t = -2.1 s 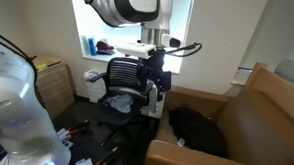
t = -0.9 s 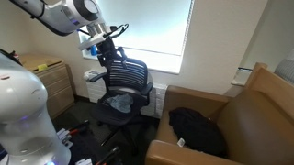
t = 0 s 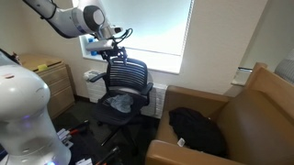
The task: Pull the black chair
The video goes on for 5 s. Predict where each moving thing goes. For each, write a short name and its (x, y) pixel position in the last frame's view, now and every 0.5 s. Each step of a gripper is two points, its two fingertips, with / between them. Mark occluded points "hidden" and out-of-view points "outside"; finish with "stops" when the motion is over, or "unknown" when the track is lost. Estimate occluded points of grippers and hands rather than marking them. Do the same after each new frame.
gripper: (125, 64)/(113, 64) (118, 69)/(106, 69) (122, 71)/(111, 70) (134, 77)/(124, 76) (140, 71)/(130, 72) (147, 84)/(138, 83) (146, 86)/(136, 84) (146, 87)/(137, 85) (147, 90)/(138, 89) (148, 90)/(142, 89) (146, 89)/(145, 89)

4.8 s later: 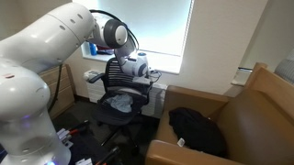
gripper: (147, 90)/(144, 89) (147, 89)/(144, 89) (149, 89)/(142, 87) (150, 89)/(141, 87) (149, 89)/(140, 87) (146, 92)/(137, 89) (151, 90)/(142, 89) (150, 91)/(141, 90) (149, 91)/(142, 90) (148, 91)/(143, 90) (146, 91)/(140, 90)

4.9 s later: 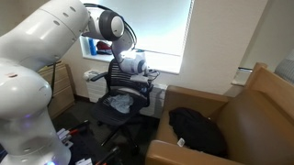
gripper: (147, 91)/(141, 90) (141, 92)/(135, 91) (138, 89)/(131, 88) (136, 86)/(127, 84) (138, 88)/(129, 85) (141, 89)/(132, 86) (142, 91)/(133, 88) (140, 94)/(132, 90) (137, 97)/(129, 92) (138, 99)/(130, 95) (140, 100)/(134, 97)

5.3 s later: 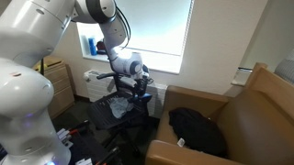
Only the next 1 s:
black office chair: (123, 106) (122, 110) (121, 114)
grey cloth: (121, 107) (119, 112) (118, 117)
gripper: (139, 99)/(134, 97) (136, 101)/(132, 98) (131, 110)/(126, 108)

